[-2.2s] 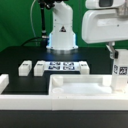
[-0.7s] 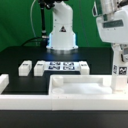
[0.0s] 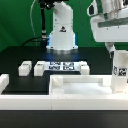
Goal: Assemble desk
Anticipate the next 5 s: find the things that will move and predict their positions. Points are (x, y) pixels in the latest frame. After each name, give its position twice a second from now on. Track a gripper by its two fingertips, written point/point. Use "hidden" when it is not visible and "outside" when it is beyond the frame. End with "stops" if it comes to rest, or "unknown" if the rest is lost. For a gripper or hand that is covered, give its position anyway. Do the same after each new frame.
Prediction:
gripper: (116, 57)/outside (111, 56)/outside (110, 57)/outside (113, 57)/outside (117, 57)/outside (118, 57)/outside (115, 57)/(127, 57) (114, 56)/(125, 57) (120, 56)/(126, 57) (116, 56)/outside (111, 58)/outside

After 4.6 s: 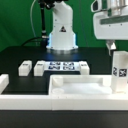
gripper: (115, 56)/outside (110, 58)/outside (110, 59)/outside (112, 59)/outside (118, 59)/outside (116, 59)/outside (114, 59)/(126, 59) (114, 59)/(123, 60) (116, 58)/(123, 60) (110, 58)/outside (108, 59)/outside

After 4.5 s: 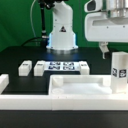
gripper: (110, 58)/outside (108, 59)/outside (111, 60)/outside (117, 60)/outside (117, 60)/outside (115, 60)/(127, 60) (115, 59)/(125, 61) (120, 59)/(124, 61) (117, 60)/outside (111, 61)/outside (112, 60)/outside

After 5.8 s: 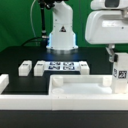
white desk leg: (121, 74) (121, 74) (120, 74) (120, 74) (120, 74) (120, 74) (120, 74) (120, 74) (120, 74) (120, 74) (115, 74)
white desk top: (86, 87) (86, 87) (86, 87) (86, 87) (86, 87) (86, 87) (86, 87) (86, 87) (86, 87) (86, 87) (83, 86)
gripper: (115, 61)/outside (119, 61)/outside (116, 60)/outside (115, 60)/(126, 62) (119, 59)/(125, 61) (117, 59)/outside (113, 59)/outside (110, 60)/outside (109, 61)/outside (116, 61)/(127, 61) (110, 61)/(122, 62)

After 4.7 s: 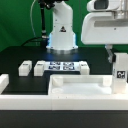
white desk leg: (120, 74) (112, 74) (115, 72) stops
white desk top: (86, 87) (81, 86) stops
gripper: (115, 61)/(127, 61) (108, 61)/(120, 62) (105, 56)/outside (104, 48)/outside (102, 49)/(125, 49) (99, 51)/(121, 50) (84, 56)/(104, 56) (72, 59)/(91, 59) (71, 61)/(90, 61) (75, 64)/(93, 64) (74, 63)/(92, 63)

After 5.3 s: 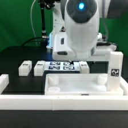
white desk leg: (84, 68) (84, 68) (84, 68) (84, 68) (84, 68) (88, 60) (88, 60) (86, 54) (85, 54) (78, 52) (70, 49)
gripper: (73, 63)/(91, 63) (75, 66)/(93, 66) (76, 68)/(94, 68) (78, 70)/(94, 70) (81, 70)/(88, 70) (84, 60)/(92, 60) (85, 61)/(93, 61) (81, 50)/(90, 49) (77, 49)/(87, 48) (74, 46)/(84, 46) (65, 43)/(76, 43)

